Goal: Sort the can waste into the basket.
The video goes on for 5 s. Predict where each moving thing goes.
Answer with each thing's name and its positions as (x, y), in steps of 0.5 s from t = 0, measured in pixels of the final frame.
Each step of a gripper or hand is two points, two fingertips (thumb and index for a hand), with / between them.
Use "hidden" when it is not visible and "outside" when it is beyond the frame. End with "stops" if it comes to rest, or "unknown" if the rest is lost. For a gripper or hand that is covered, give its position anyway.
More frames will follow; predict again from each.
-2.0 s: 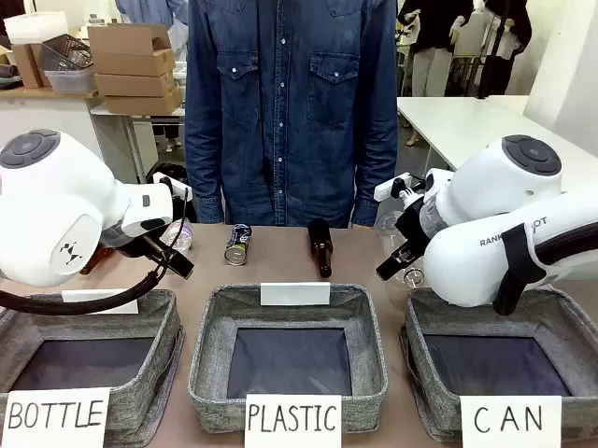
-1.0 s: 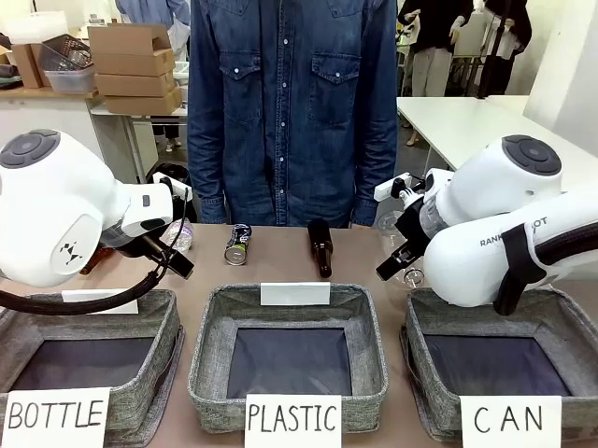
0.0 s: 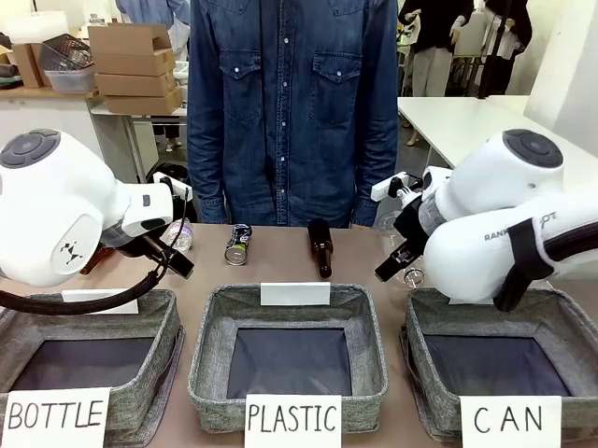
amber glass bottle: (104, 244) (104, 244) (104, 244) (104, 244) (104, 244) (106, 245) (224, 130) (261, 38) (195, 135) (99, 317) (77, 357)
hand on the left: outside outside outside (225, 242)/(217, 257) (136, 204)/(109, 214) (124, 243)/(95, 248) (206, 117)/(235, 150) (242, 36)/(263, 35) (196, 120)/(189, 151) (111, 284)/(111, 311) (115, 279)/(102, 298)
robot's left gripper: (188, 273)/(156, 253) (156, 189)/(121, 164) (160, 209)/(133, 192) (21, 152)/(44, 183) (31, 161)/(51, 191) (27, 163)/(45, 191) (34, 149)/(50, 180) outside outside outside outside
robot's right gripper: (408, 252)/(379, 274) (482, 171)/(445, 197) (471, 205)/(437, 214) (558, 207)/(552, 165) (563, 194)/(564, 143) (569, 198)/(568, 148) stops

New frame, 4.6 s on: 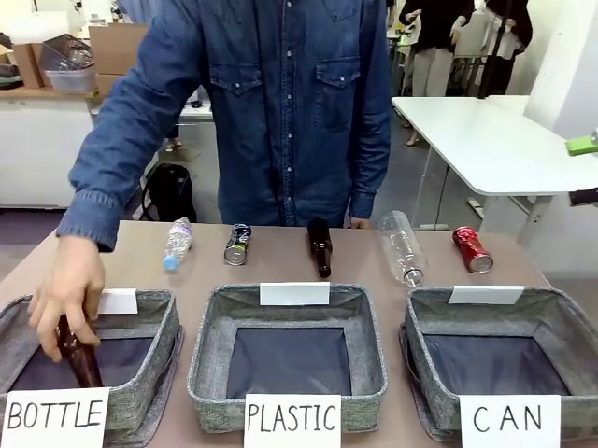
black and lime Pepsi can: (238, 245) (238, 245) (238, 245) (238, 245) (238, 245) (238, 245) (238, 245) (238, 245) (238, 245) (238, 245) (224, 238)
large clear plastic bottle: (402, 248) (402, 248) (402, 248) (402, 248) (402, 248) (401, 248) (400, 247) (400, 246) (375, 192) (316, 59) (302, 85)
hand on the left: (93, 318)/(96, 343) (121, 270)/(103, 287) (167, 224)/(141, 234) (230, 218)/(224, 229) (217, 242)/(209, 257) (218, 243)/(210, 258) outside outside outside outside outside
hand on the right: (349, 240)/(356, 256) (346, 242)/(353, 258) (342, 244)/(349, 260) (334, 242)/(341, 258) (330, 238)/(337, 254) (337, 237)/(348, 252) (351, 233)/(373, 247) (365, 228)/(397, 241) (362, 183)/(381, 195) (334, 75)/(303, 90) (323, 83)/(289, 99)
robot's left gripper: outside outside outside outside (103, 157)/(84, 179) (236, 193)/(208, 202) (226, 188)/(200, 198) (238, 207)/(207, 215) (265, 233)/(232, 238) (259, 238)/(226, 241) (253, 242)/(238, 244)

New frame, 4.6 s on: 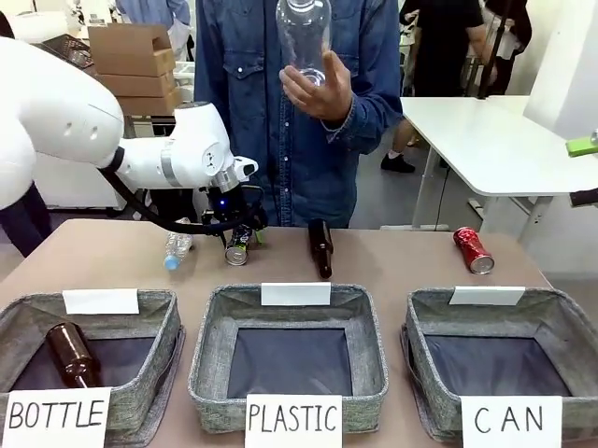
black and lime Pepsi can: (238, 245) (220, 237) (202, 229) (183, 221) (165, 213) (147, 205) (157, 208) (161, 192) (225, 210) (389, 221) (475, 290)
large clear plastic bottle: (304, 33) (301, 98) (299, 163) (297, 228) (295, 293) (292, 358) stops
hand on the left: outside outside outside outside outside (216, 243)/(207, 258) (216, 243)/(207, 258) (213, 243)/(206, 258) outside (230, 238)/(221, 254) (204, 226)/(183, 235)
hand on the right: (328, 53)/(287, 69) (322, 90)/(290, 107) (316, 127)/(292, 145) (311, 165)/(295, 183) (305, 202)/(298, 221) (299, 239)/(301, 259) (330, 221)/(339, 231) (327, 233)/(334, 248) (328, 238)/(334, 253) (337, 241)/(344, 256) outside
robot's left gripper: (258, 241)/(229, 245) (254, 240)/(234, 242) (239, 233)/(224, 236) (215, 206)/(202, 209) (194, 202)/(183, 205) (194, 202)/(183, 205) (180, 206)/(171, 207) (188, 193)/(181, 189) (234, 229)/(238, 203) (434, 224)/(430, 201) (524, 308)/(517, 288)
robot's right gripper: (570, 199)/(568, 150) (570, 199)/(568, 150) (570, 199)/(568, 150) (570, 199)/(568, 150) (570, 199)/(568, 150) (570, 199)/(568, 150) (570, 199)/(568, 149) outside outside stops

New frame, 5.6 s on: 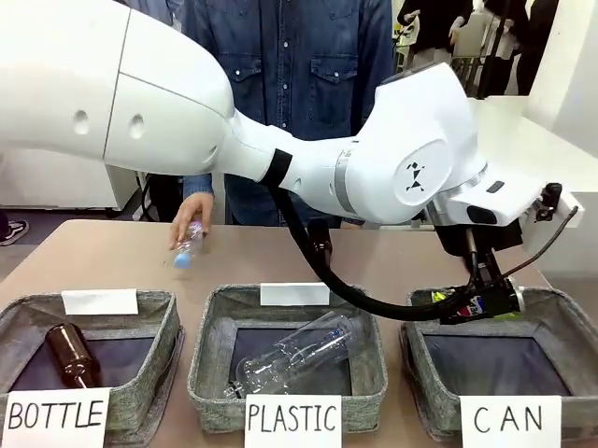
small plastic bottle with blue cap: (190, 243) (279, 138) (286, 83) (290, 63) (286, 74) (272, 159) (241, 299) (233, 351) (233, 357) stops
black and lime Pepsi can: (477, 303) (471, 346) (484, 363) (489, 370) stops
hand on the left: (206, 232)/(179, 242) (264, 114)/(283, 138) (266, 77)/(287, 88) (267, 66)/(289, 72) (262, 74)/(283, 85) (262, 137)/(264, 159) (255, 265)/(251, 292) (255, 294)/(244, 318) (246, 219)/(244, 232) (221, 241)/(214, 256) (217, 243)/(209, 258)
hand on the right: (340, 244)/(347, 259) (338, 245)/(345, 259) (337, 245)/(343, 260) (336, 245)/(343, 260) (336, 244)/(342, 259) (337, 245)/(343, 260) (339, 244)/(346, 259) (341, 244)/(347, 259) (337, 246)/(343, 261) (327, 245)/(334, 259) (322, 243)/(329, 258)
robot's left gripper: (507, 318)/(501, 299) (510, 320)/(501, 289) (502, 313)/(490, 273) (407, 299)/(404, 265) (236, 216)/(221, 205) (115, 173)/(101, 203) (125, 177)/(110, 205) stops
robot's right gripper: outside outside outside outside (538, 186)/(540, 130) (467, 205)/(471, 145) (476, 198)/(478, 139) (473, 200)/(475, 140) (473, 200)/(475, 140) (475, 241)/(447, 214) (580, 218)/(526, 225)

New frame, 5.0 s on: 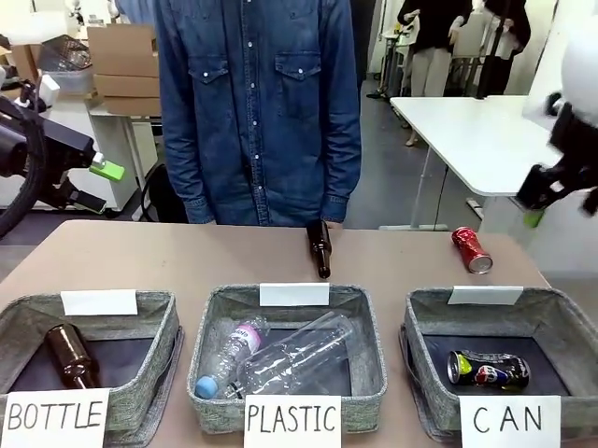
dark brown glass bottle: (320, 246) (320, 246) (321, 246) (317, 234) (306, 154) (303, 86) (286, 77) (260, 60) (179, 206) (134, 318) (112, 355)
red soda can: (473, 250) (473, 250) (473, 250) (473, 250) (473, 250) (473, 250) (473, 250) (474, 249) (477, 243) (484, 232) (526, 216)
hand on the left: (217, 243)/(209, 258) (223, 243)/(217, 258) (232, 242)/(225, 257) (240, 241)/(233, 257) (241, 240)/(235, 256) (251, 177)/(249, 203) (265, 72)/(273, 111) (265, 46)/(279, 81) (203, 204)/(176, 223) (160, 315)/(121, 334) (156, 321)/(115, 336)
hand on the right: (322, 243)/(329, 258) (315, 212)/(316, 224) (310, 219)/(315, 228) (305, 227)/(319, 242) (310, 136)/(300, 161) (320, 77)/(291, 86) (313, 95)/(297, 110) (311, 142)/(291, 165) (341, 212)/(343, 224) (347, 227)/(354, 238) (346, 230)/(353, 242)
robot's right gripper: (580, 218)/(526, 225) (593, 210)/(536, 217) (538, 218)/(495, 213) (524, 230)/(484, 224) (494, 247)/(459, 248) (490, 252)/(456, 252) (475, 252)/(462, 252) (466, 252)/(465, 252) (468, 252)/(466, 252) (471, 246)/(471, 246) (499, 226)/(499, 226)

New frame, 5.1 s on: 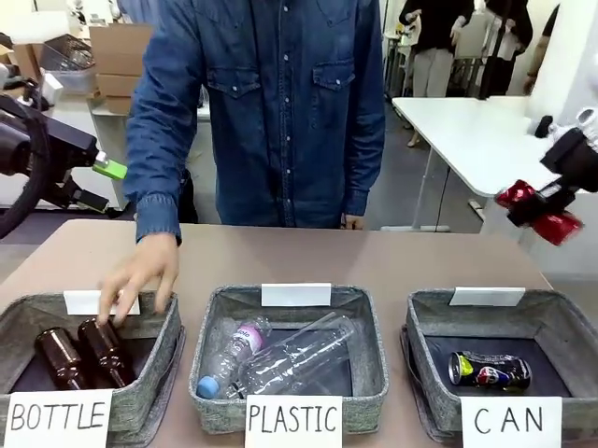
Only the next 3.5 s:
red soda can: (539, 213) (537, 262) (541, 258) (522, 280) (488, 345) stops
hand on the left: (160, 311)/(118, 324) (241, 191)/(244, 204) (216, 241)/(208, 256) (214, 243)/(207, 258) (220, 243)/(213, 258) (231, 245)/(223, 259) outside outside
hand on the right: (347, 231)/(353, 244) (337, 242)/(344, 257) (326, 235)/(334, 250) (326, 236)/(333, 251) (332, 240)/(338, 255) (339, 244)/(346, 259) stops
robot's right gripper: (510, 231)/(510, 231) (511, 288)/(511, 288) (513, 284)/(514, 286) (510, 279)/(515, 287) (508, 268)/(521, 287) (507, 263)/(515, 278) (443, 230)/(426, 200) (421, 197)/(423, 142)

